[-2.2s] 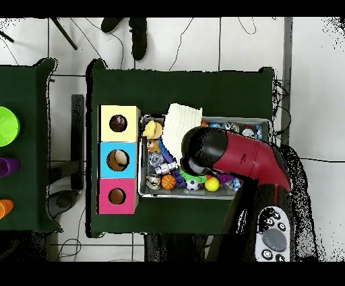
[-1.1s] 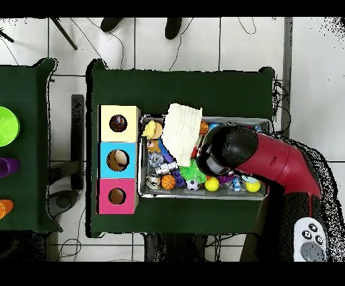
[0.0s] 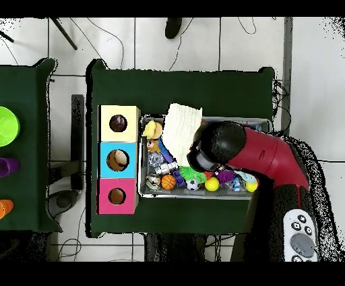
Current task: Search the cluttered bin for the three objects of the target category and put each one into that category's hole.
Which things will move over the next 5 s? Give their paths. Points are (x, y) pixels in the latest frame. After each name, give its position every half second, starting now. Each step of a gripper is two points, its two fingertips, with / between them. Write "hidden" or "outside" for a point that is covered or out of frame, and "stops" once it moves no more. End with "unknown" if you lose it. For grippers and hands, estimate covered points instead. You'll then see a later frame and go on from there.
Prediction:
gripper: (210, 158)/(210, 158) (203, 157)/(203, 157) (192, 157)/(192, 157) (180, 157)/(180, 157) (166, 158)/(166, 158) (160, 156)/(160, 156) (154, 150)/(154, 150) (152, 145)/(152, 145) (148, 141)/(148, 141) (145, 138)/(145, 138) (142, 135)/(142, 135)

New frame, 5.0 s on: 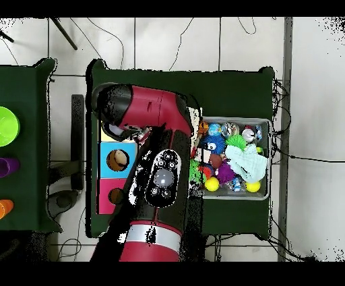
gripper: (141, 134)/(141, 134) (140, 133)/(140, 133) (136, 134)/(136, 134) (130, 135)/(130, 135) (130, 136)/(130, 136) (129, 137)/(129, 137) (128, 131)/(128, 131) (126, 123)/(126, 123) (124, 120)/(124, 120) (123, 120)/(123, 120) (117, 121)/(117, 121)

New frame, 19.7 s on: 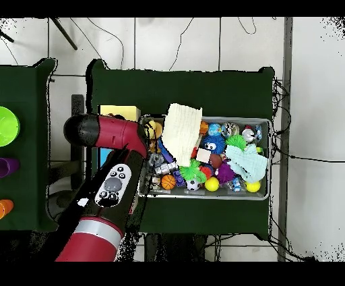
gripper: (126, 128)/(126, 128) (128, 127)/(128, 127) (128, 126)/(128, 126) (124, 124)/(124, 124) (124, 124)/(124, 124) (125, 125)/(125, 125) (125, 127)/(125, 127) (124, 128)/(124, 128) (122, 127)/(122, 127) (120, 125)/(120, 125) (118, 123)/(118, 123)

